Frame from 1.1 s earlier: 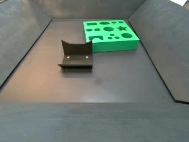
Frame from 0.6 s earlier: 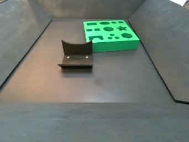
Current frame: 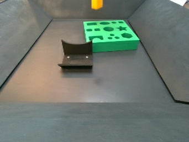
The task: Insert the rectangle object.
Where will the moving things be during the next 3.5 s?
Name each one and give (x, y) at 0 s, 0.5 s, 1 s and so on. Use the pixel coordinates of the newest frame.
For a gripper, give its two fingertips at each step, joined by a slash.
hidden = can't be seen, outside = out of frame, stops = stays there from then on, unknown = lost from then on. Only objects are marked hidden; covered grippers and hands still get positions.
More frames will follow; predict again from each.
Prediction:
yellow rectangular block: (97, 0) (97, 1) (96, 3) (94, 6) (93, 8) (92, 10) (90, 14) (91, 17)
robot gripper: outside outside outside outside outside (93, 3)/(92, 1) (91, 9)/(90, 7) (91, 13)/(91, 11)

